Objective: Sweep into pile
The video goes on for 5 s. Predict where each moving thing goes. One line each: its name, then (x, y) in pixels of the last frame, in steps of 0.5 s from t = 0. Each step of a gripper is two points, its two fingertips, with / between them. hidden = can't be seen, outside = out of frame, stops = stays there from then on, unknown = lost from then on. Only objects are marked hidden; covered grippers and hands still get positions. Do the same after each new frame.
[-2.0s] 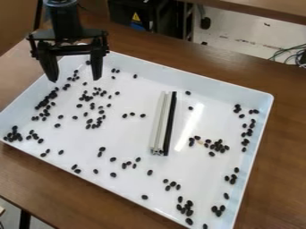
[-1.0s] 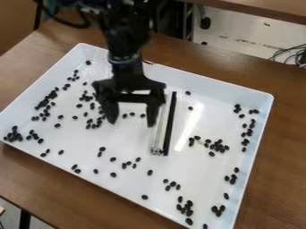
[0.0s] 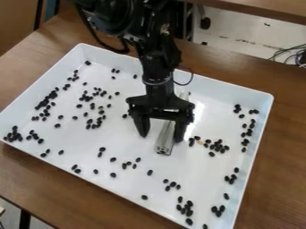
silver metal bar with black strip: (172, 122) (169, 121) (164, 120) (190, 131) (239, 135) (237, 133) (238, 129) (180, 124) (106, 114) (52, 98) (97, 82)
black beans: (132, 134) (132, 134) (132, 134) (132, 134) (132, 134) (132, 134) (132, 134) (127, 134) (116, 132) (104, 131) (103, 131)
black robot gripper: (144, 137)/(178, 142) (147, 134)/(176, 139) (151, 134)/(170, 139) (175, 144)/(196, 151) (223, 152)/(244, 159) (220, 149)/(241, 156) (222, 146)/(244, 150) (169, 138)/(190, 141) (96, 126)/(116, 128) (37, 108)/(59, 110) (84, 93)/(104, 97)

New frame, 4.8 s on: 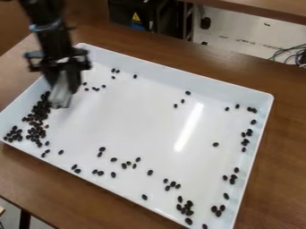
silver metal bar with black strip: (66, 78) (143, 86) (191, 107) (223, 125) (196, 116) (140, 100) (90, 87) (82, 80) (121, 92) (178, 122) (221, 158)
black robot gripper: (54, 90)/(74, 93) (129, 97)/(149, 104) (176, 120)/(197, 126) (208, 139)/(228, 145) (181, 129)/(201, 134) (127, 112)/(146, 115) (77, 98)/(96, 100) (69, 89)/(89, 91) (108, 104)/(128, 107) (164, 136)/(186, 142) (208, 176)/(232, 183)

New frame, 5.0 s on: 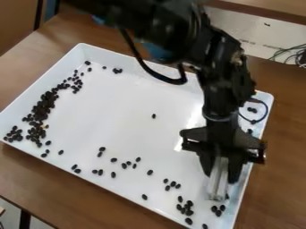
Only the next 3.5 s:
silver metal bar with black strip: (221, 158) (190, 163) (151, 159) (100, 142) (60, 128) (68, 113) (92, 109) (103, 108)
black beans: (98, 130) (95, 129) (90, 128) (81, 125) (73, 123) stops
black robot gripper: (208, 176)/(232, 183) (174, 179)/(197, 187) (133, 172)/(155, 181) (83, 151)/(103, 159) (43, 135)/(64, 144) (52, 123)/(72, 130) (78, 120)/(98, 125) (89, 119)/(109, 123)

